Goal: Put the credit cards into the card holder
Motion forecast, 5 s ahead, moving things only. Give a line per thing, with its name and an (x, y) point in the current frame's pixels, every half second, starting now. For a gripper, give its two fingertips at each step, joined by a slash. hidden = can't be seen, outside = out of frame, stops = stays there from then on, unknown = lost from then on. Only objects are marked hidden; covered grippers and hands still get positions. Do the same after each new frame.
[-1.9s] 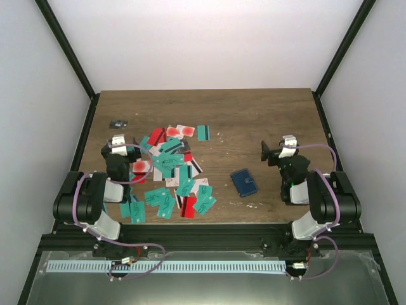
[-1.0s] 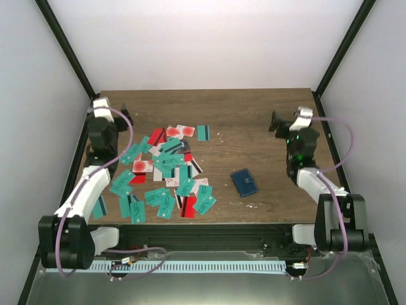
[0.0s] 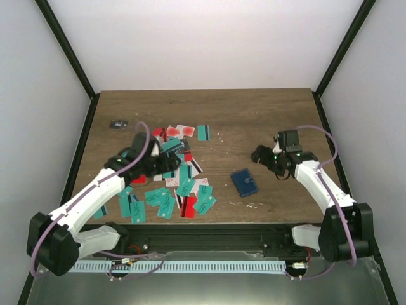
blue card holder: (244, 182) (243, 183) (241, 183) (240, 184) (241, 184) (245, 183) (244, 183) (244, 183) (241, 181) (239, 181) (236, 178)
robot's left gripper: (164, 167)/(180, 161) (212, 182)/(226, 180) (224, 185)/(237, 183) (225, 183)/(236, 183) (227, 180)/(234, 180) (231, 183)/(239, 183) (236, 185)/(239, 185) (236, 184)/(236, 184) stops
robot's right gripper: (251, 156)/(269, 165) (250, 177)/(262, 186) (237, 191)/(247, 199) (243, 186)/(257, 194) (245, 182)/(259, 189) (246, 184)/(258, 189) (246, 186)/(253, 190) (241, 184)/(257, 192) (240, 179)/(254, 185) (241, 181)/(252, 186) (239, 181)/(251, 186)

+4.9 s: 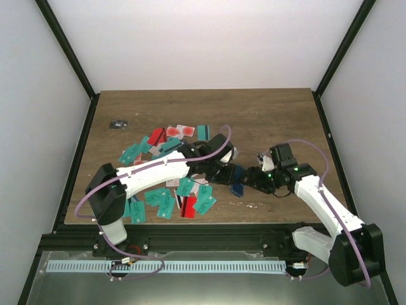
blue card holder: (238, 181) (224, 160) (213, 144) (214, 150) (215, 155) (220, 163) (229, 182) (235, 191) stops
robot's left gripper: (235, 181)/(235, 181) (228, 166)/(229, 166) (205, 150)/(205, 150) (206, 160)/(206, 160) (210, 158)/(210, 158) (213, 163)/(214, 163) (225, 187)/(229, 187) (221, 186)/(240, 189) (224, 189)/(241, 194) (214, 191)/(222, 193) (218, 193)/(218, 193)
robot's right gripper: (239, 181)/(251, 186) (240, 191)/(252, 198) (233, 175)/(244, 181) (224, 159)/(232, 161) (224, 160)/(228, 162) (230, 165)/(230, 165) (245, 190)/(246, 190) (246, 189)/(247, 189) (249, 190)/(249, 190) (252, 191)/(253, 192) (252, 187)/(257, 189)

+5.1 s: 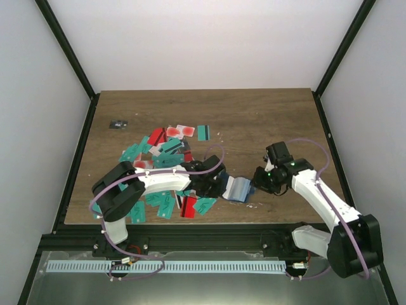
blue card holder: (235, 189) (239, 191) (239, 192) (240, 193) (242, 194) (246, 197) (250, 200) stops
robot's left gripper: (220, 194)/(220, 194) (223, 197)/(223, 197) (224, 197)/(224, 197) (224, 198)/(224, 198) (225, 199)/(225, 199) (233, 201)/(233, 201) (229, 203)/(235, 202) (205, 197)/(216, 198) (203, 195)/(215, 198) (196, 196)/(210, 201) (208, 208)/(220, 215)
robot's right gripper: (251, 183)/(258, 186) (241, 171)/(252, 176) (237, 187)/(246, 193) (240, 188)/(250, 194) (237, 186)/(247, 192) (232, 184)/(240, 189) (229, 186)/(237, 191) (229, 180)/(238, 186) (235, 184)/(245, 189) (238, 189)/(248, 194) (240, 197)/(250, 203)

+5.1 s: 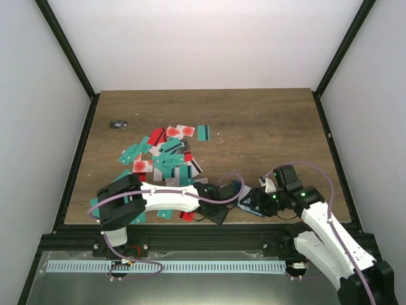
red card with black stripe: (188, 210) (188, 212) (188, 214) (189, 217) (192, 223) (192, 223) (191, 223) (191, 222) (193, 207) (203, 176) (213, 163)
robot's left gripper: (211, 212)/(223, 218) (193, 200)/(206, 202) (187, 197)/(198, 199) (187, 207)/(198, 208) (184, 211)/(197, 212) (181, 216)/(189, 216) (175, 226)/(182, 226) (175, 231)/(182, 231) (177, 210)/(186, 210) (185, 184)/(197, 185) (200, 167)/(206, 168)
robot's right gripper: (240, 203)/(250, 208) (239, 206)/(249, 212) (237, 206)/(247, 212) (236, 207)/(245, 213) (222, 220)/(230, 223) (204, 230)/(213, 232) (191, 230)/(201, 232) (191, 229)/(195, 230) (189, 222)/(189, 222) (212, 173)/(212, 173) (218, 169)/(218, 169)

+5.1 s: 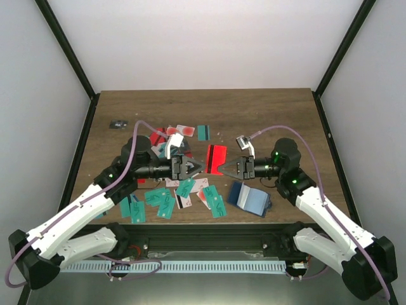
blue card holder: (249, 198) (249, 198) (249, 198) (249, 198) (248, 199) (248, 199) (247, 199) (240, 194) (237, 192) stops
red card with black stripe: (216, 159) (215, 163) (218, 167) (238, 181) (252, 194) (245, 196) (241, 195) (232, 187) (228, 183) (231, 183) (233, 186)
robot's left gripper: (201, 165)/(206, 166) (208, 166)/(210, 167) (214, 164)/(214, 164) (236, 183)/(236, 183) (251, 193)/(251, 193) (244, 195)/(244, 195) (238, 194)/(238, 194) (232, 187)/(232, 187) (225, 181)/(225, 181) (229, 182)/(229, 182) (232, 186)/(232, 186)
robot's right gripper: (218, 169)/(218, 169) (218, 172)/(218, 172) (220, 160)/(224, 163) (252, 182)/(264, 190) (262, 195)/(270, 201) (259, 209)/(265, 214) (260, 209)/(265, 215) (257, 207)/(259, 209) (250, 202)/(252, 203) (254, 201)/(257, 203) (257, 205)/(257, 205)

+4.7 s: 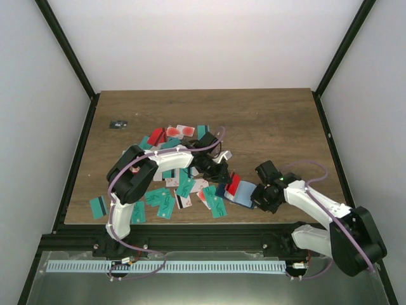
blue card holder: (237, 192) (237, 192) (236, 191) (235, 190) (235, 189) (235, 189) (235, 189) (235, 189) (232, 189) (225, 189) (224, 189)
red card with black stripe: (233, 184) (234, 187) (236, 189) (238, 190) (240, 190) (242, 190) (243, 190) (243, 190) (240, 191) (233, 189) (231, 189)
robot's left gripper: (231, 183)/(231, 183) (232, 186)/(232, 186) (234, 187)/(234, 187) (235, 189)/(235, 189) (238, 188)/(238, 188) (241, 189)/(241, 189) (241, 190)/(242, 190) (240, 189)/(244, 189) (235, 189)/(244, 189) (226, 188)/(244, 187) (219, 175)/(231, 178)
robot's right gripper: (257, 204)/(258, 205) (256, 204)/(257, 205) (255, 203)/(255, 204) (255, 203)/(255, 203) (254, 203)/(254, 203) (254, 203)/(254, 203) (254, 203)/(254, 203) (253, 202)/(254, 203) (252, 201)/(253, 201) (251, 197)/(253, 199) (234, 187)/(239, 191)

